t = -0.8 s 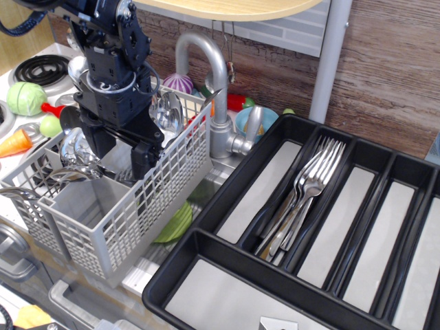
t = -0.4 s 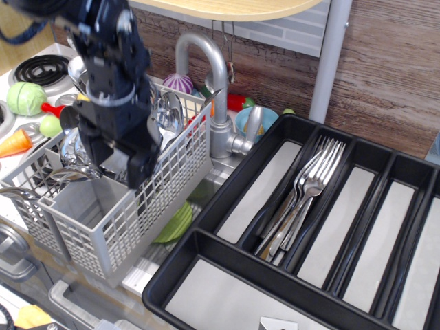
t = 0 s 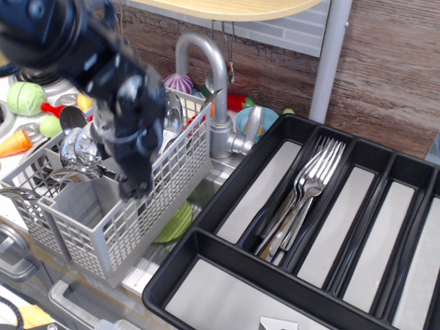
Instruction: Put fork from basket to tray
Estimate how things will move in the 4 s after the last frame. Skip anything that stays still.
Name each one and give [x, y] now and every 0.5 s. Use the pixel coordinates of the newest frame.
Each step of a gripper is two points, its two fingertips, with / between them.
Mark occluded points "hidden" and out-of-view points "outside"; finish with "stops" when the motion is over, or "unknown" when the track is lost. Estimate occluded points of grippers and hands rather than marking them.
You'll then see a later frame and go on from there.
silver fork: [133, 205] [133, 205] [133, 205] [133, 205] [137, 200] [177, 189] [216, 179] [251, 172] [266, 180]
black robot gripper: [124, 179]/[134, 199] [134, 184]/[137, 207] [135, 178]/[137, 199] [135, 194]/[137, 206] [140, 192]/[142, 199] [179, 165]/[182, 170] [217, 137]/[221, 142] [251, 119]/[255, 123] [263, 134]/[267, 138]

